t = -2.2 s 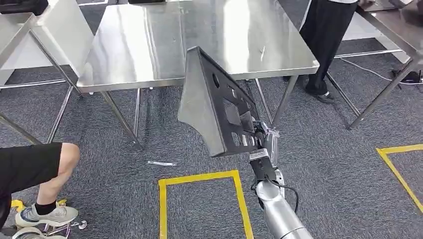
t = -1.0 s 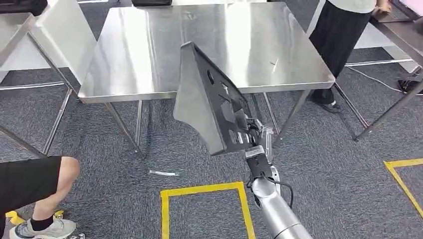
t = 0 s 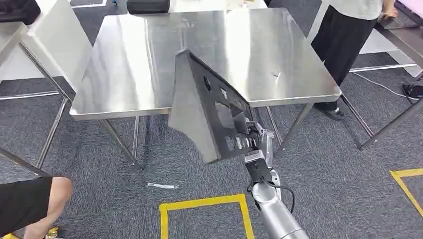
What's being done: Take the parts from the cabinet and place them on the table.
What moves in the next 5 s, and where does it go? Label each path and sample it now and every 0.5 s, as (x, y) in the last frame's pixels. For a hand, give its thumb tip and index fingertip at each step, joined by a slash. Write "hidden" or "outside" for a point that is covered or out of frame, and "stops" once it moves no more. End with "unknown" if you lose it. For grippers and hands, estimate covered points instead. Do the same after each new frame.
black plastic license plate bracket: (211, 108) (213, 110) (215, 112) (216, 114) (217, 115) (219, 106) (215, 92) (208, 77) (217, 71) (226, 65) (226, 71)
right robot hand: (241, 133)/(247, 123) (242, 134)/(249, 124) (244, 136)/(251, 126) (245, 137)/(253, 127) (246, 138)/(254, 128) (250, 130)/(259, 121) (245, 114)/(252, 106) (238, 96)/(243, 89) (242, 91)/(249, 83) (246, 85)/(254, 77) (246, 85)/(256, 75)

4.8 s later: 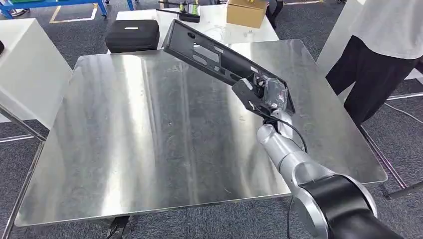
black plastic license plate bracket: (228, 65) (223, 80) (216, 94) (213, 107) (213, 120) (214, 127) (216, 127) (216, 126) (215, 119) (214, 113) (212, 99)
right robot hand: (247, 84)/(255, 76) (245, 85)/(257, 73) (244, 83)/(261, 68) (243, 76)/(264, 57) (242, 66)/(263, 44) (242, 56)/(263, 30) (234, 53)/(259, 19) (232, 38)/(247, 16) (230, 39)/(238, 19) (227, 41)/(229, 22) (238, 47)/(240, 28)

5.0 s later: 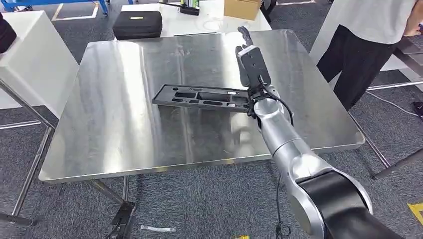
black plastic license plate bracket: (212, 99) (229, 85) (225, 70) (225, 57) (225, 46) (225, 41) (214, 30) (217, 22) (211, 11) (208, 4) (178, 2)
right robot hand: (238, 47)/(240, 28) (231, 52)/(231, 32) (250, 58)/(250, 38) (271, 67)/(272, 50) (282, 115)/(288, 102) (280, 197)/(290, 186) outside outside outside outside outside

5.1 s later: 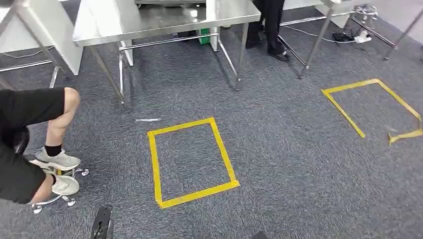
black plastic license plate bracket: (170, 2) (133, 3) (84, 11) (44, 19) (26, 22) hidden hidden hidden hidden hidden hidden

